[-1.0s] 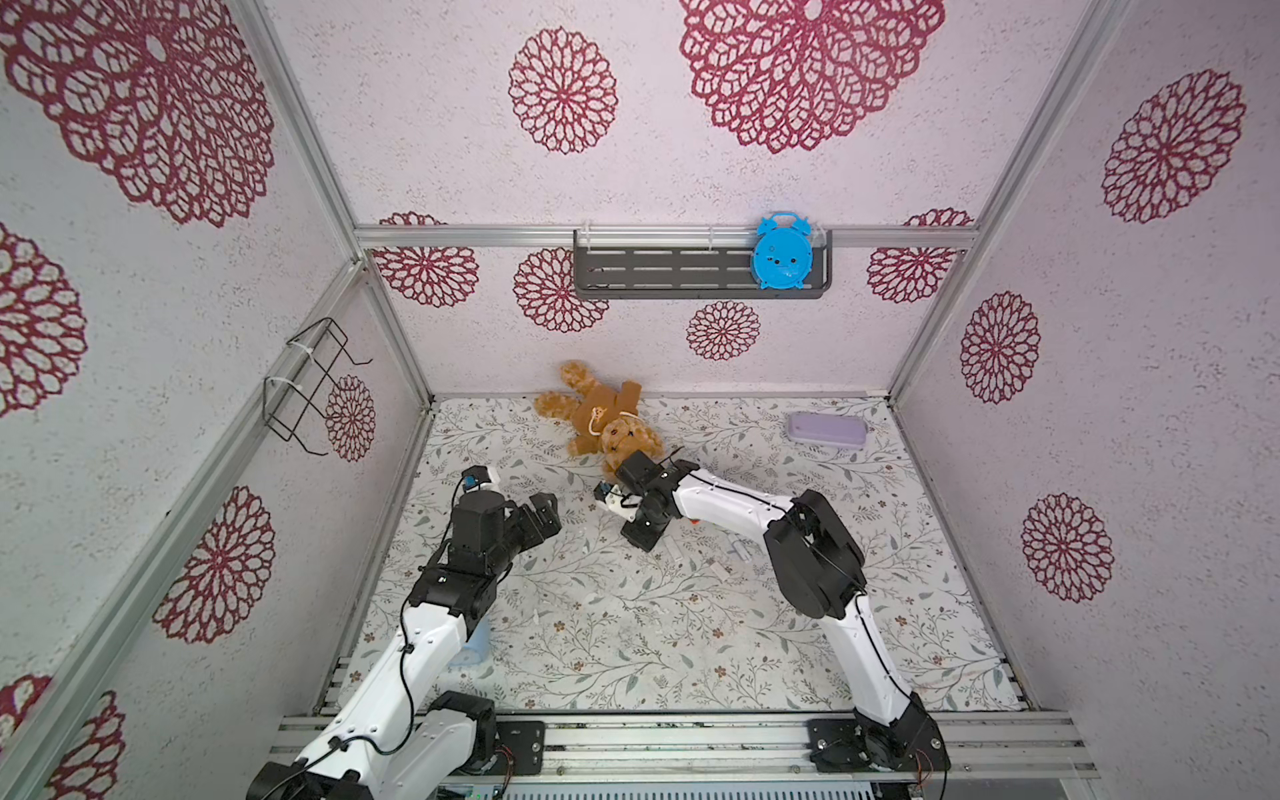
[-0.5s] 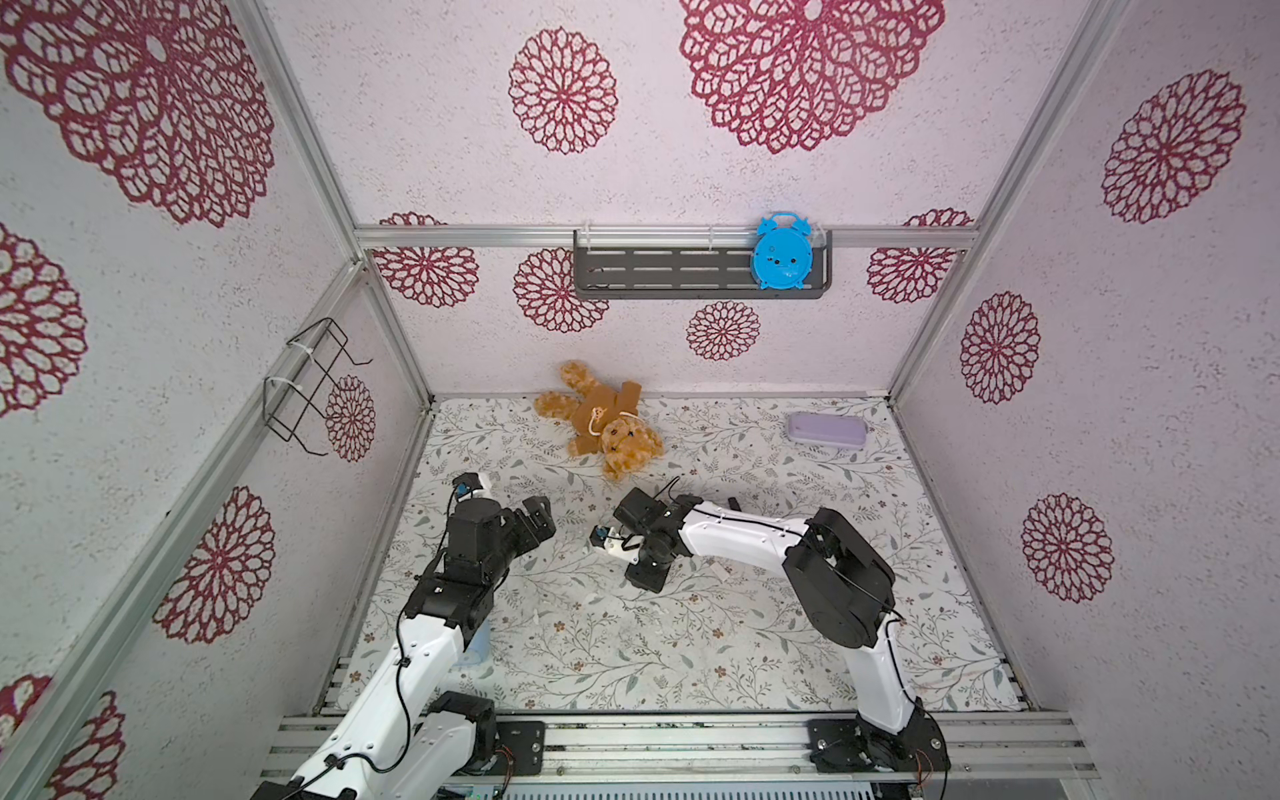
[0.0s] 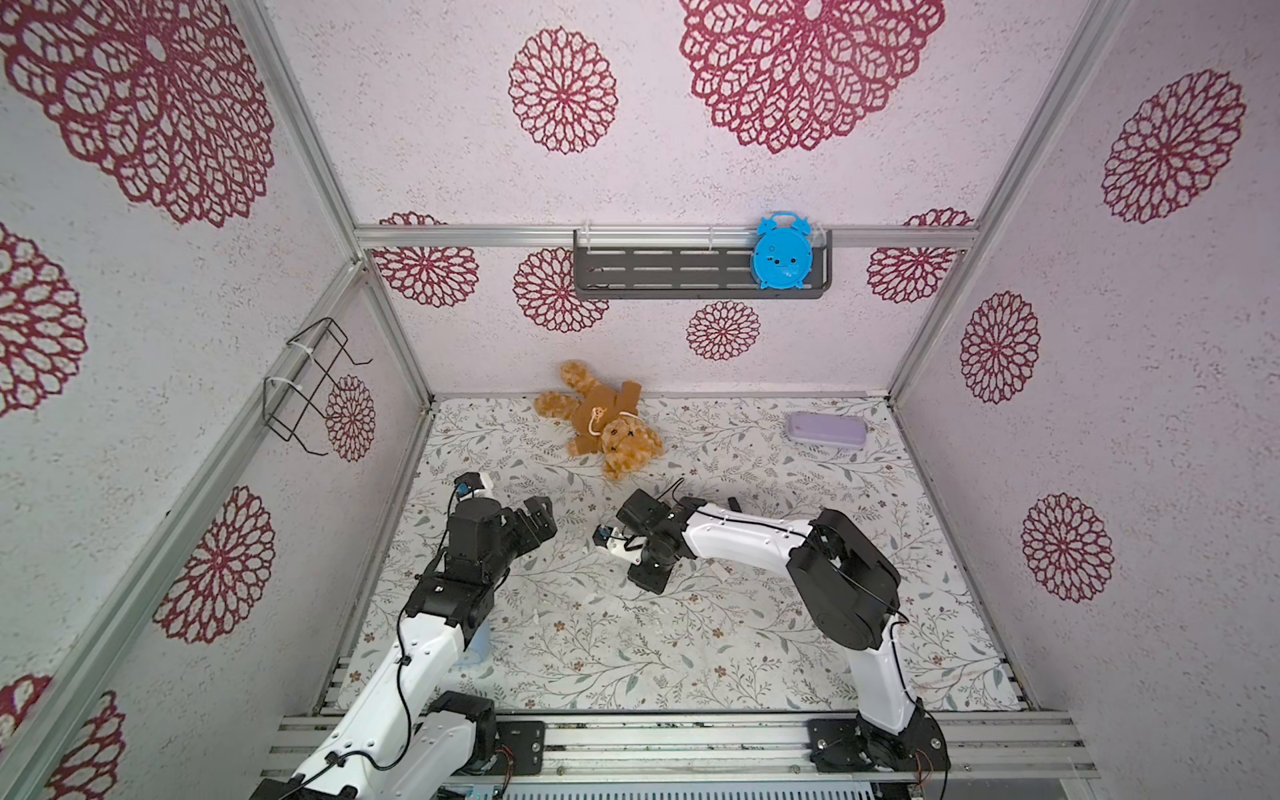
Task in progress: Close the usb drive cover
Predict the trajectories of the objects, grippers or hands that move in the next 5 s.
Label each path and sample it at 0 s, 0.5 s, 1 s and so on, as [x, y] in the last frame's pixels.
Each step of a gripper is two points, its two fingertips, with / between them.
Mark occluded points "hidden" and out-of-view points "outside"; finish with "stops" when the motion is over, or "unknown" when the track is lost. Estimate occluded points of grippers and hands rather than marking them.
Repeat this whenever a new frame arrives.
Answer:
robot's left gripper: [504, 524]/[547, 501] [539, 540]/[579, 520] [609, 537]/[625, 524] [631, 538]/[640, 532] [638, 534]/[642, 532] [639, 531]/[641, 529] [633, 520]/[635, 519] stops
robot's right gripper: [641, 582]/[646, 571] [644, 570]/[648, 560] [645, 547]/[650, 537] [642, 537]/[647, 527] [642, 538]/[646, 528] [655, 540]/[665, 524] [713, 566]/[727, 557] [714, 579]/[730, 570] [720, 582]/[734, 573] [718, 577]/[727, 571] [704, 567]/[711, 561]

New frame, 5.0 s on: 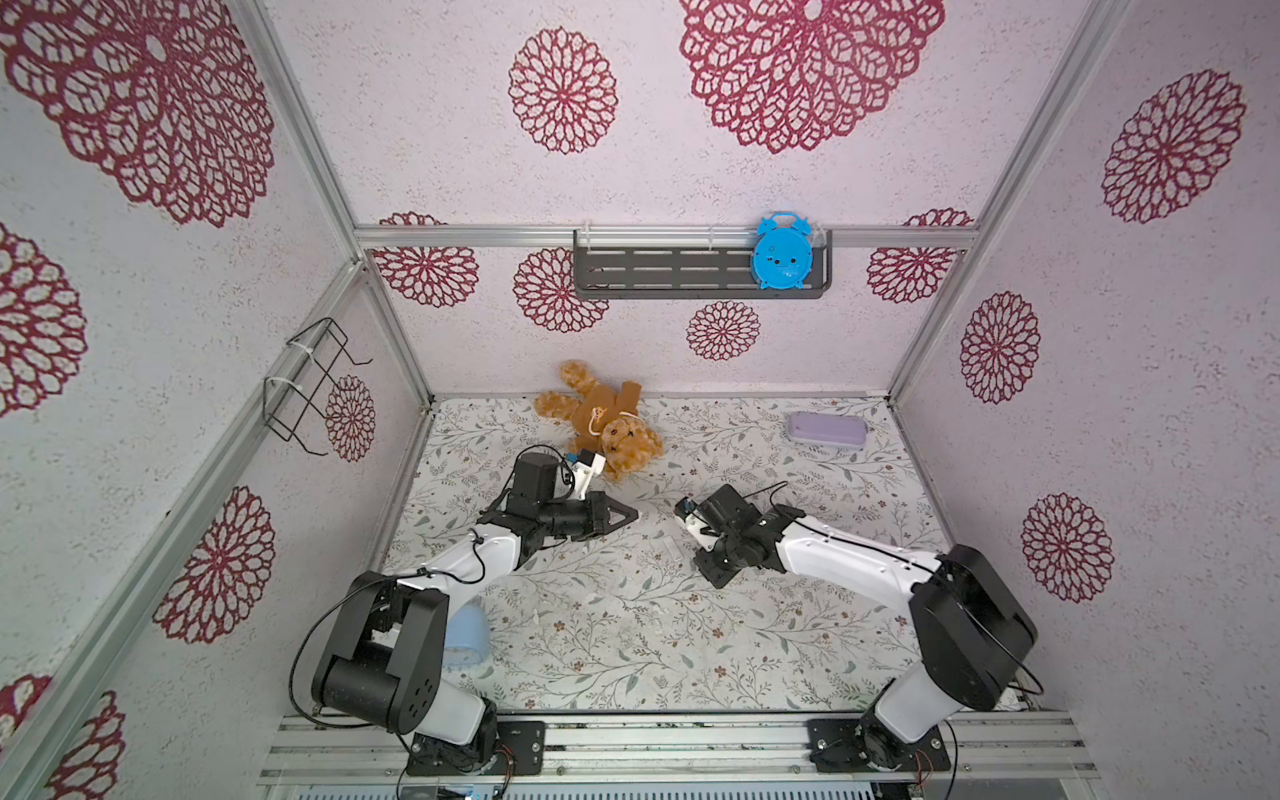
robot's left gripper: [634, 517]/[637, 516] [646, 527]/[649, 526] [649, 525]/[652, 524] [650, 528]/[653, 527] [655, 529]/[658, 529] [655, 523]/[657, 522] [606, 495]/[641, 492] [529, 494]/[578, 486] [480, 493]/[534, 480] [450, 511]/[502, 500] [435, 507]/[485, 494]
robot's right gripper: [704, 567]/[711, 561] [676, 552]/[682, 543] [669, 542]/[675, 534] [665, 542]/[671, 534] [666, 541]/[670, 533] [665, 534]/[669, 526] [704, 560]/[711, 554] [712, 583]/[721, 578] [709, 565]/[732, 552] [828, 514]/[882, 523] [822, 517]/[872, 522]

